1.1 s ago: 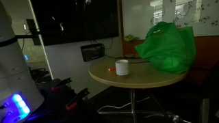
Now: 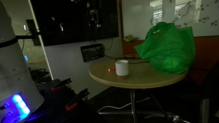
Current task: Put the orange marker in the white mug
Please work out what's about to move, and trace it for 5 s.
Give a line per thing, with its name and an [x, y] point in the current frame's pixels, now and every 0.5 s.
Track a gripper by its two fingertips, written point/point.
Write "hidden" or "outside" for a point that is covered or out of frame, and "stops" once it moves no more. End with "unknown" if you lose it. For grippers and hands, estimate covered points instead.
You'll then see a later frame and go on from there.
orange marker: [116, 69] [116, 69] [116, 69] [116, 69] [116, 69] [116, 69] [116, 68] [116, 68] [116, 66] [114, 59] [112, 52]
gripper: [99, 31]/[92, 29] [109, 50]/[103, 47] [113, 57]/[108, 54] [113, 61]/[106, 59] [116, 64]/[109, 62] [118, 66]/[112, 64] [119, 68]/[114, 66] [118, 68]/[115, 67] [119, 66]/[117, 66] [118, 59]/[117, 58] [115, 54]/[114, 53]

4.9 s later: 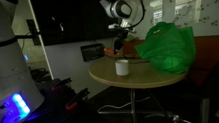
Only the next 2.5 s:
orange marker: [112, 52] [113, 53] [115, 54] [116, 56] [118, 61] [121, 67]
gripper: [115, 54]/[114, 54] [116, 56]/[116, 55] [118, 57]/[117, 57] [119, 59]/[118, 58] [120, 60]/[119, 58] [127, 57]/[124, 53]

